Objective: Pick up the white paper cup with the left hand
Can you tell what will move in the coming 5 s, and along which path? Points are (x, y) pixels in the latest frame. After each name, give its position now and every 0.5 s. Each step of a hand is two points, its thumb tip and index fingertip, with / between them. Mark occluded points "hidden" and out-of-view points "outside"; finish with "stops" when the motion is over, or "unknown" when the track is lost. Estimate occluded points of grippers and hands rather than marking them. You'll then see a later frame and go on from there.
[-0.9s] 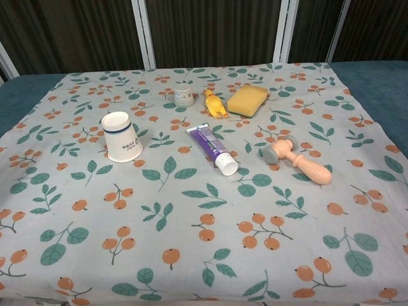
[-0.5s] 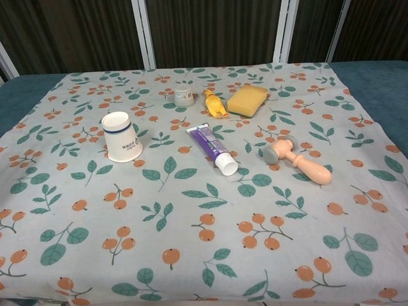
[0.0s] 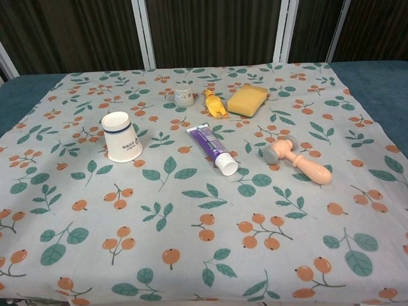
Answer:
white paper cup: (122, 137) (122, 137) (122, 137) (122, 137) (124, 135) (130, 129) (133, 130) (129, 141) (127, 142) (130, 138) (131, 136)
left robot hand: outside outside (126, 149)/(169, 115) (120, 147)/(158, 119) (119, 141)/(145, 124) (126, 131)/(143, 118) (127, 130)/(141, 117) (119, 144)/(135, 113) (108, 151)/(138, 109) (113, 147)/(150, 110) (122, 147)/(160, 116)

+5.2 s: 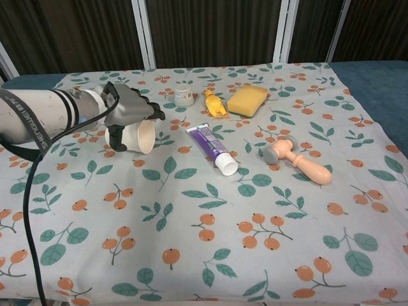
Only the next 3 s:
white paper cup: (131, 136) (128, 136) (131, 120) (119, 106) (94, 121) (91, 128) (91, 128)
left robot hand: (126, 149)/(163, 119) (129, 145)/(150, 131) (136, 130)/(154, 115) (120, 107)/(128, 87) (98, 120)/(99, 90) (85, 122)/(85, 73) (63, 113)/(70, 57)

